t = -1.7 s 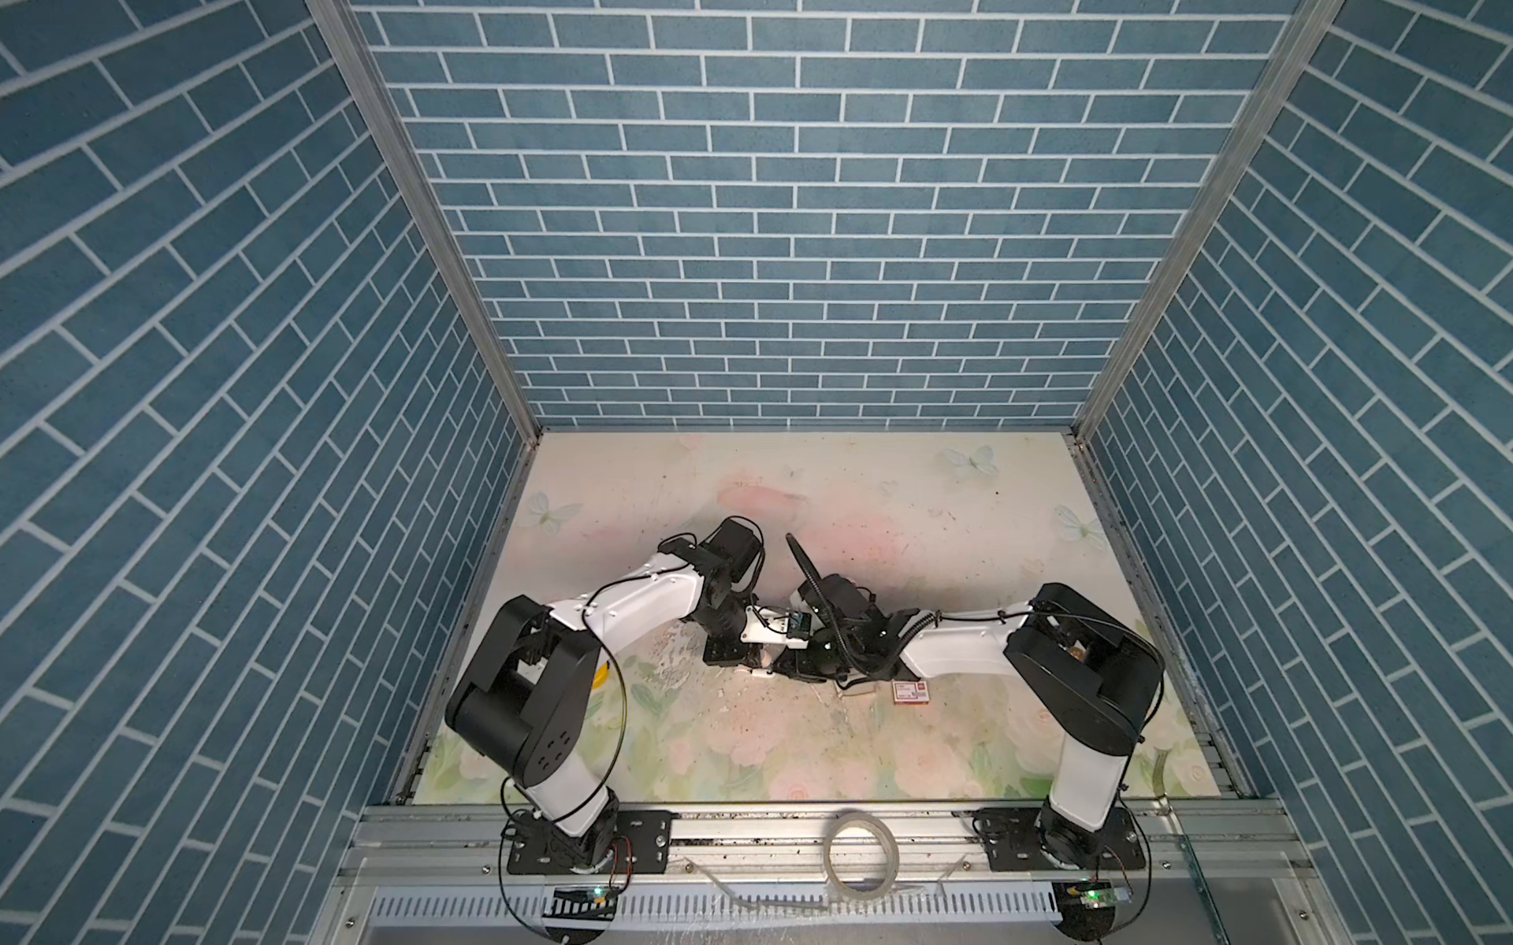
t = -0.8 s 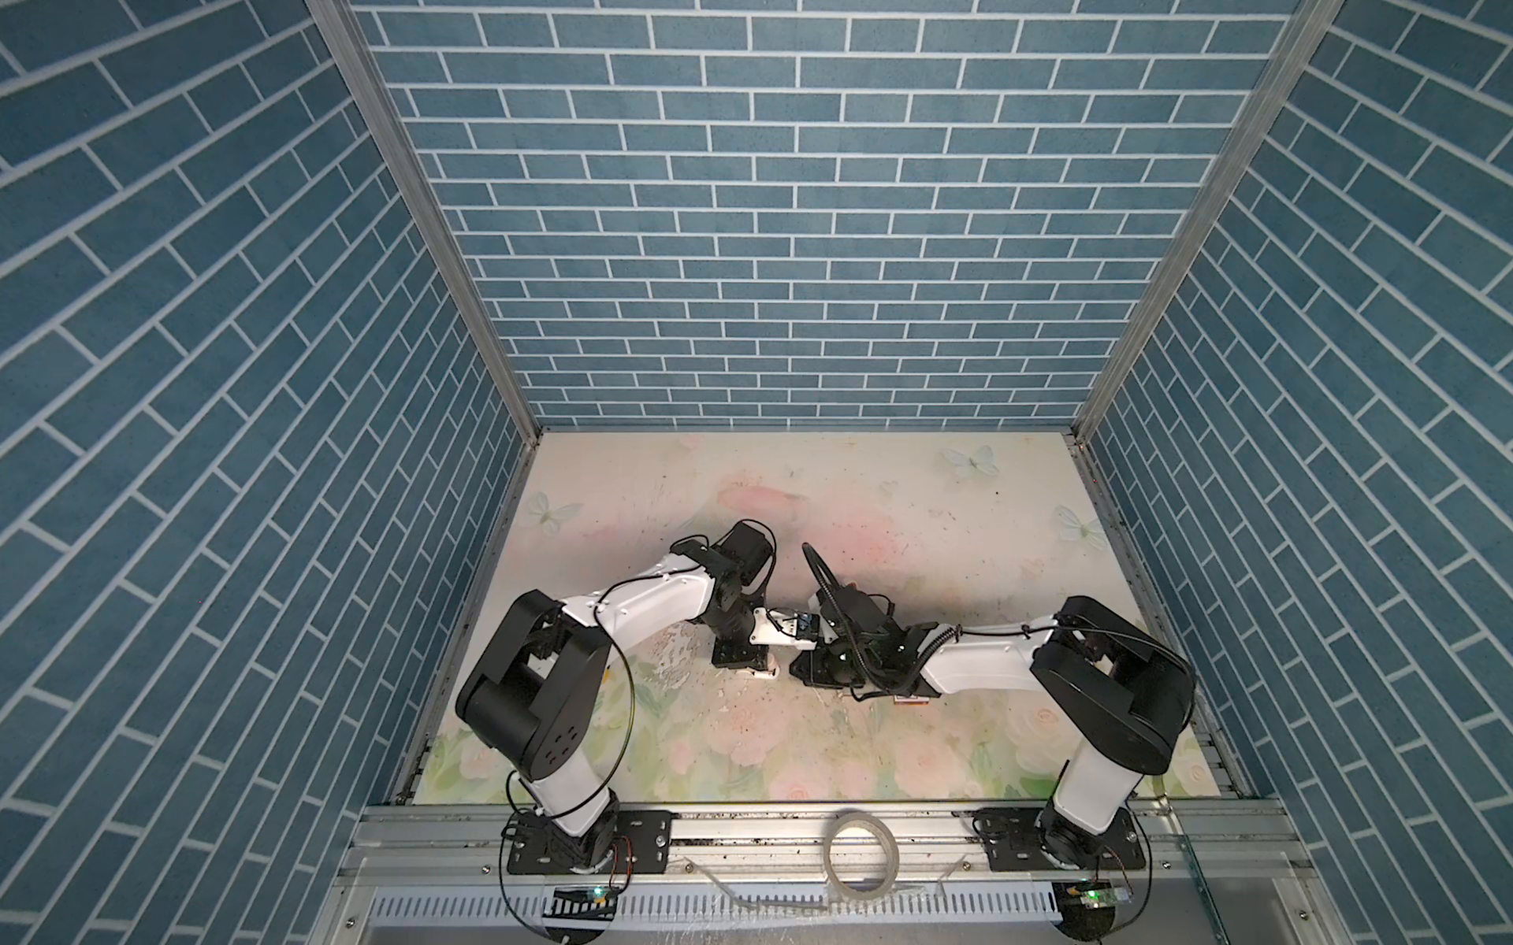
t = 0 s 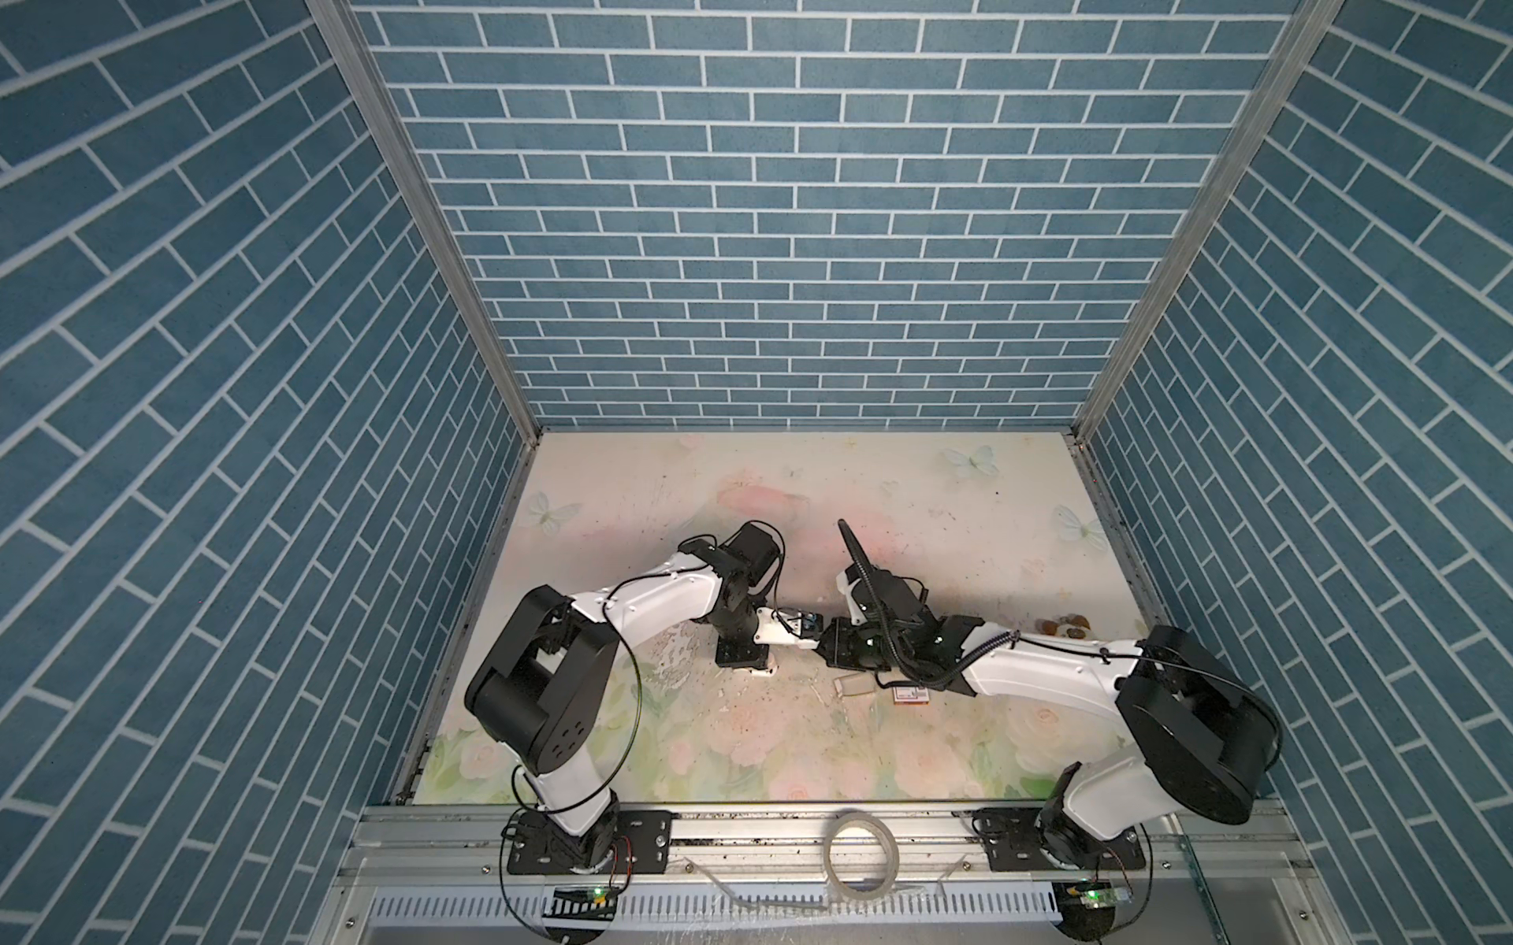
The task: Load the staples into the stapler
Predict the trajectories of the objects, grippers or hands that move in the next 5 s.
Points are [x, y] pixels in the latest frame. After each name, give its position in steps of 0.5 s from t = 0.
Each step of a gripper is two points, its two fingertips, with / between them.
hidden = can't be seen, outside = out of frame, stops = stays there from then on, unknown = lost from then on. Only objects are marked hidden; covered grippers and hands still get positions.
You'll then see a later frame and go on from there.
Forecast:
robot's left gripper: [762, 655]/[761, 667] [762, 655]/[761, 668] [762, 656]/[761, 669] [763, 657]/[761, 669] [760, 643]/[759, 656] [758, 643]/[757, 656] [756, 637]/[755, 659] [757, 623]/[756, 658] [757, 601]/[759, 647] stops
robot's right gripper: [814, 644]/[819, 644] [862, 625]/[867, 626] [886, 643]/[891, 644] [891, 642]/[896, 643] [894, 642]/[899, 642] [894, 643]/[901, 644] [895, 645]/[903, 646] [891, 642]/[913, 643] [879, 639]/[905, 635] [864, 627]/[888, 621] [853, 626]/[876, 618]

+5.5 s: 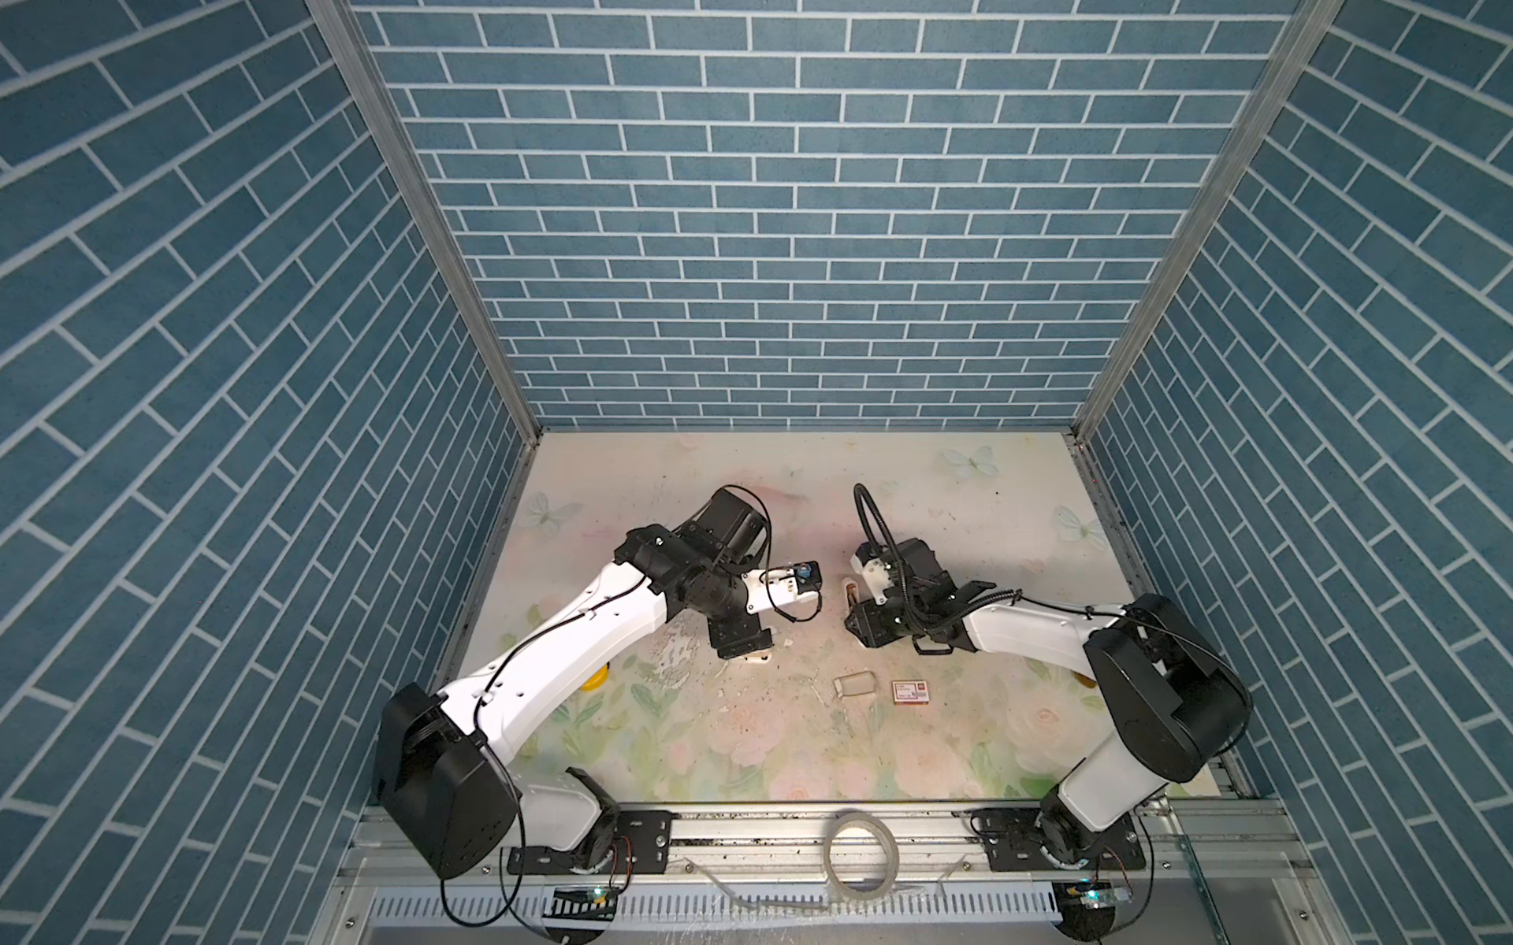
pink mini stapler: [856, 610] [854, 610] [837, 617] stops
robot's left gripper: [758, 596]/[767, 646] [756, 595]/[766, 643] [753, 593]/[764, 640] [752, 591]/[763, 638] [757, 579]/[770, 628] [774, 568]/[789, 614] [778, 566]/[794, 611] [780, 566]/[795, 611] [779, 575]/[794, 619] [788, 596]/[797, 629] [792, 602]/[799, 630]
robot's right gripper: [847, 624]/[868, 616] [848, 626]/[861, 620] [829, 638]/[842, 628] [832, 643]/[854, 627] [836, 632]/[847, 627] [819, 651]/[827, 650] [832, 650]/[840, 650] [836, 644]/[845, 644] [840, 644]/[849, 643] [868, 634]/[876, 634] [874, 615]/[880, 616]

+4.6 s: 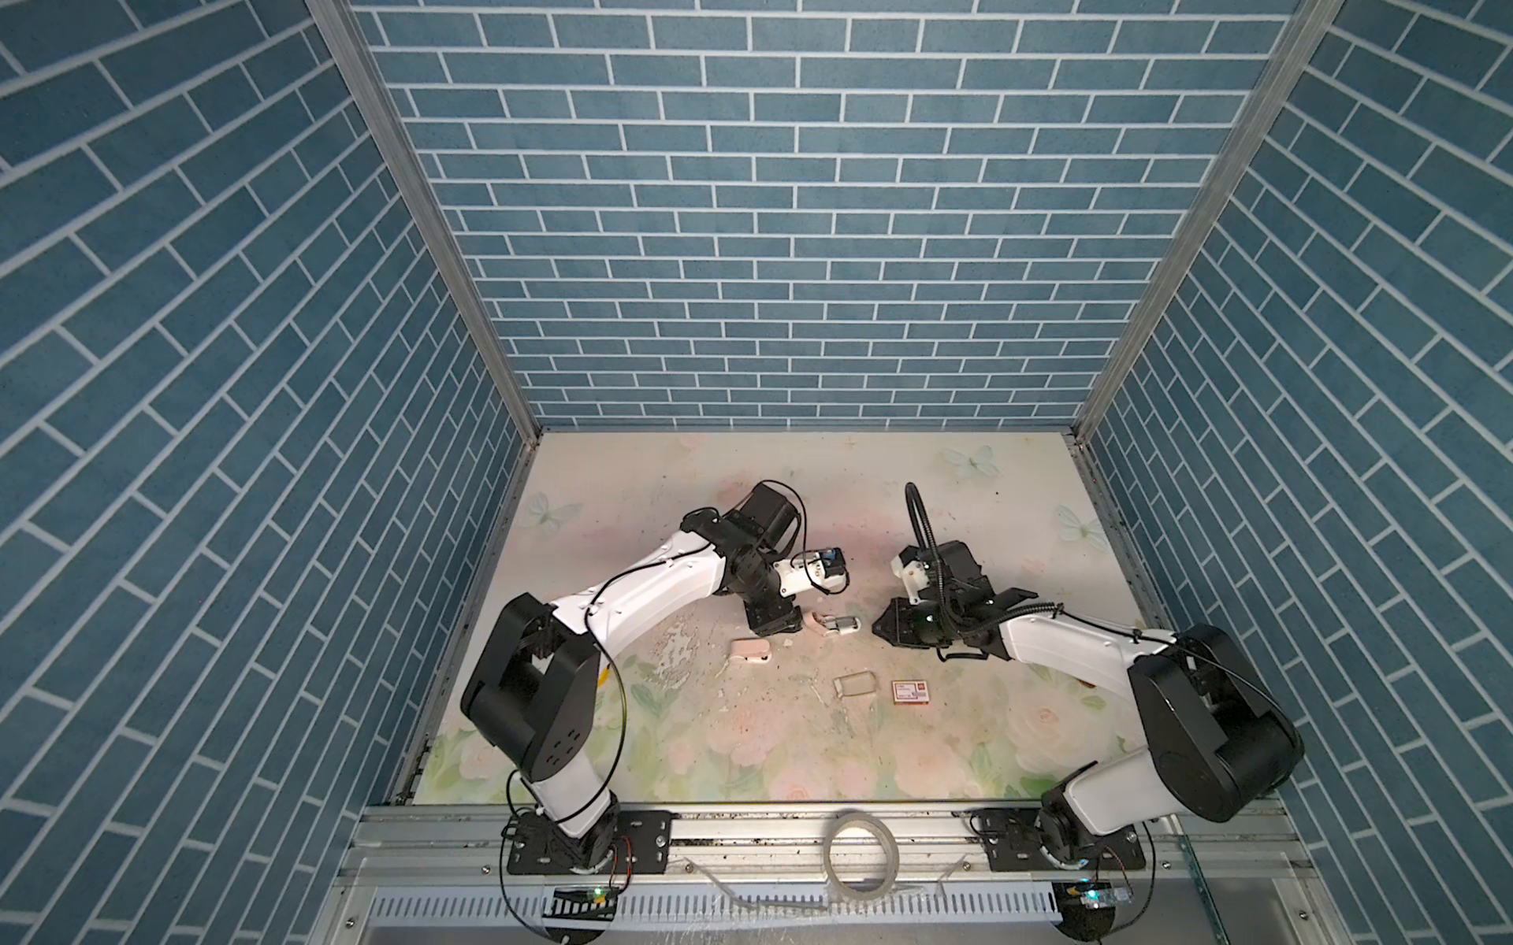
robot's left gripper: [788, 598]/[797, 630] [795, 602]/[801, 630] [797, 602]/[804, 630] [798, 605]/[804, 631] [802, 611]/[807, 636] [806, 610]/[810, 629] [811, 608]/[813, 622] [815, 611]/[817, 624] [823, 609]/[825, 621] stops

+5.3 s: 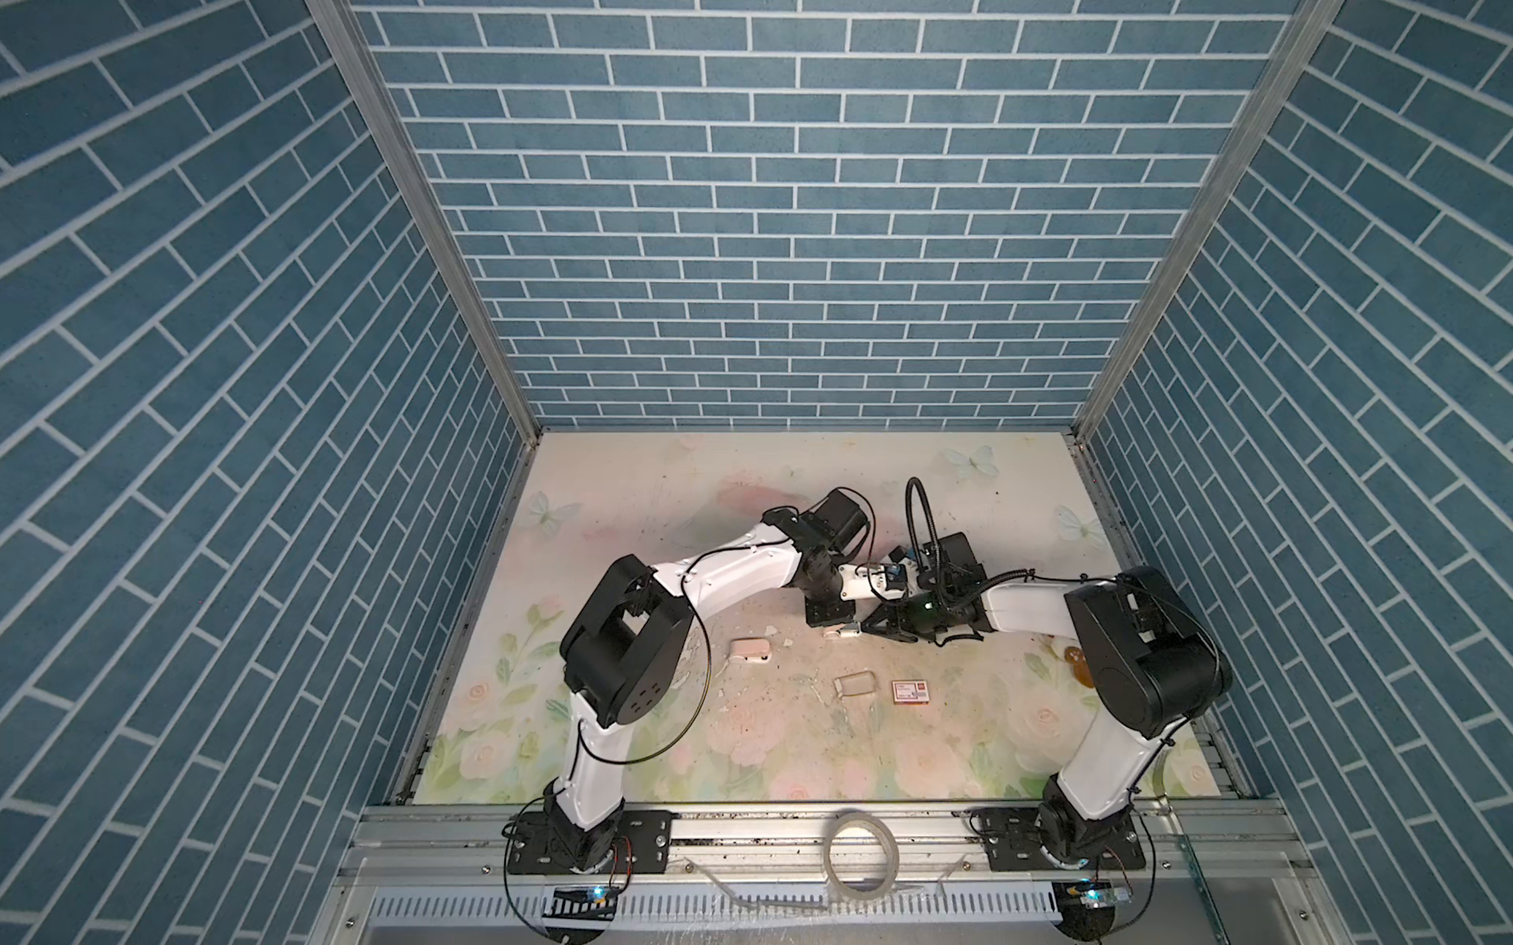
robot's right gripper: [862, 628]/[865, 629] [870, 623]/[873, 624] [896, 619]/[899, 621] [925, 613]/[928, 615] [943, 625]/[947, 626] [950, 630]/[953, 631] stops

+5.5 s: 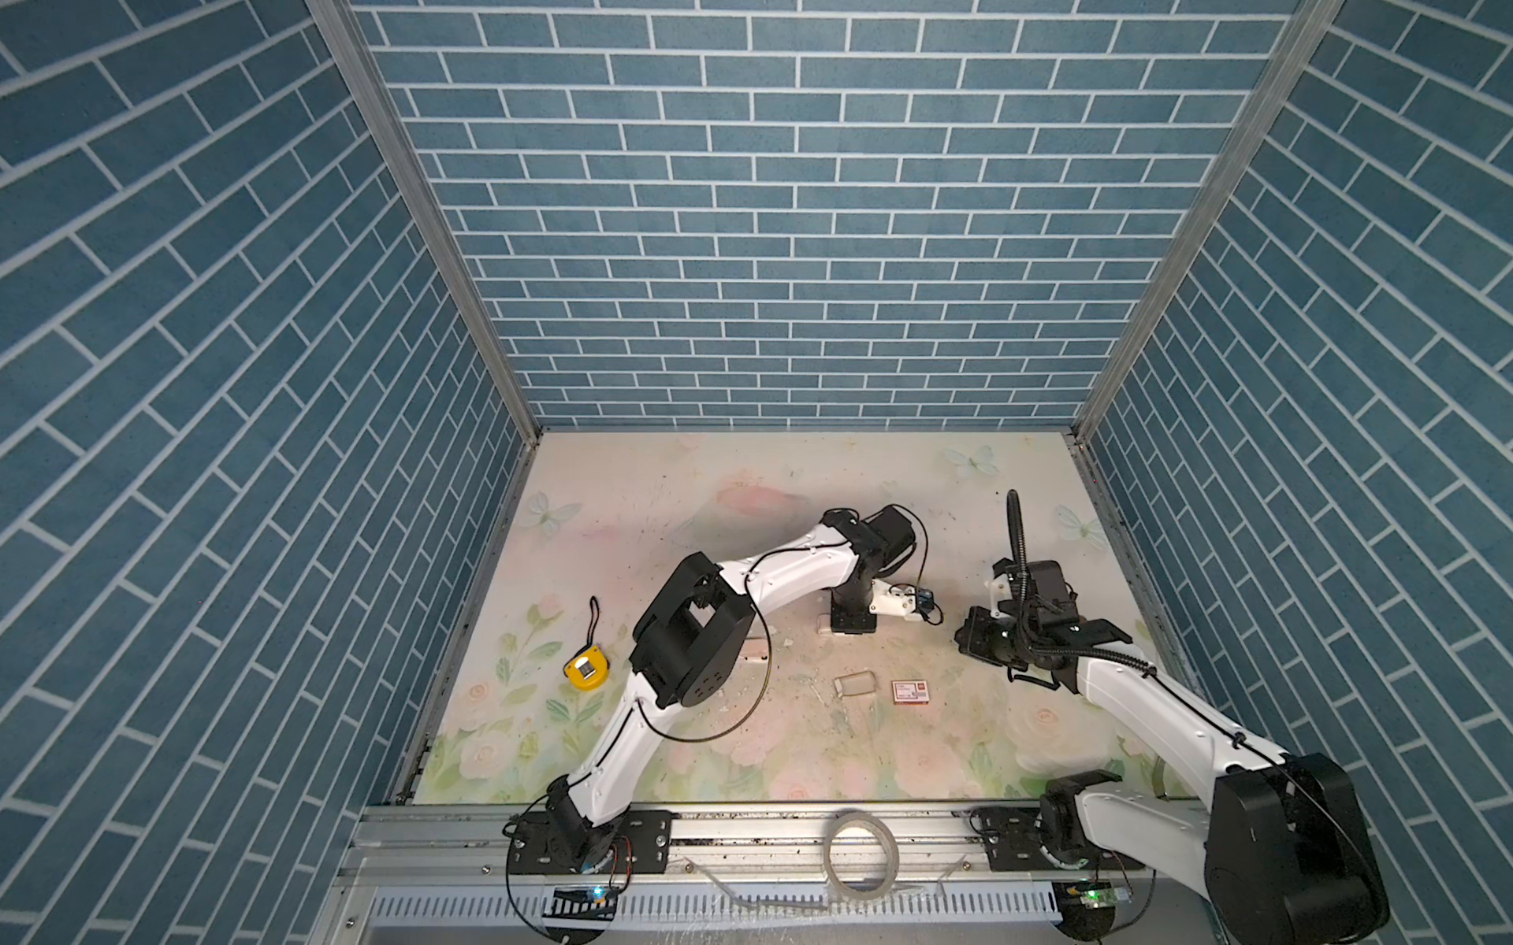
robot's left gripper: [856, 622]/[855, 634] [850, 628]/[850, 640] [847, 631]/[847, 643] [846, 628]/[846, 641] [841, 632]/[841, 647] [842, 628]/[842, 649] [841, 626]/[841, 650] [841, 620]/[841, 656] [846, 596]/[846, 654] [752, 503]/[778, 560] [612, 519]/[671, 547]
robot's right gripper: [957, 636]/[959, 637] [957, 636]/[959, 637] [958, 638]/[960, 638] [958, 637]/[961, 638] [960, 642]/[963, 643] [960, 642]/[963, 643] [961, 642]/[963, 643] [961, 643]/[964, 644] [964, 626]/[981, 632] [964, 589]/[1018, 603] [979, 546]/[1040, 550]

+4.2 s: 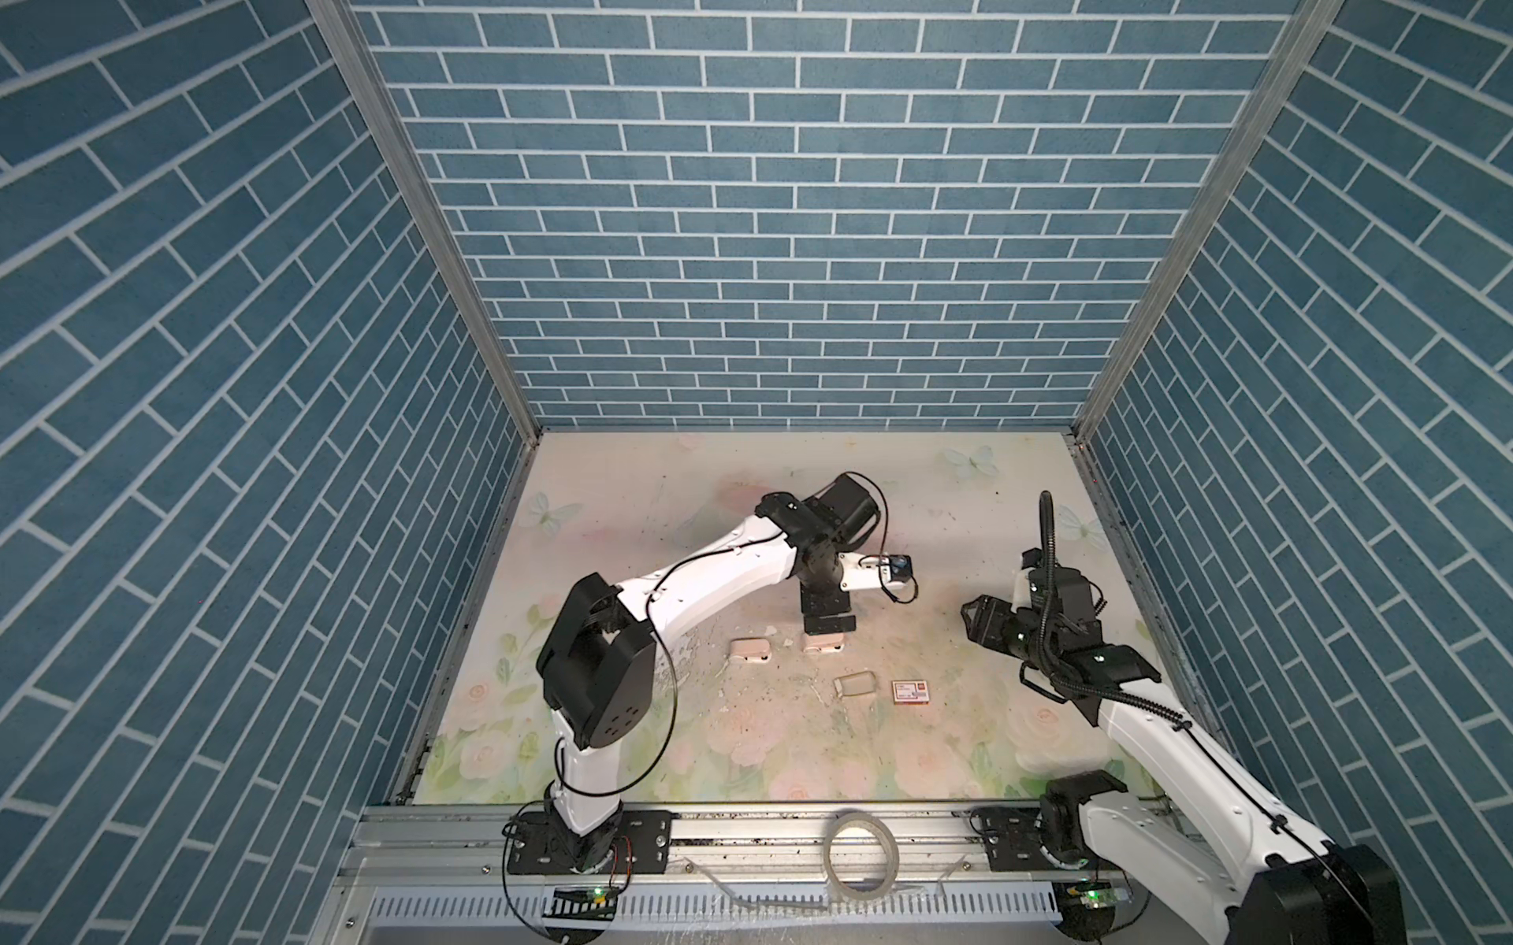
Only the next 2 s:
robot's left gripper: [836, 568]/[840, 628] [678, 495]/[721, 544] [596, 542]/[657, 553] [604, 570]/[661, 576] [598, 568]/[655, 573]
robot's right gripper: [964, 609]/[997, 620] [969, 562]/[1025, 572] [987, 544]/[1048, 548] [1018, 549]/[1079, 560] [1002, 561]/[1060, 566]

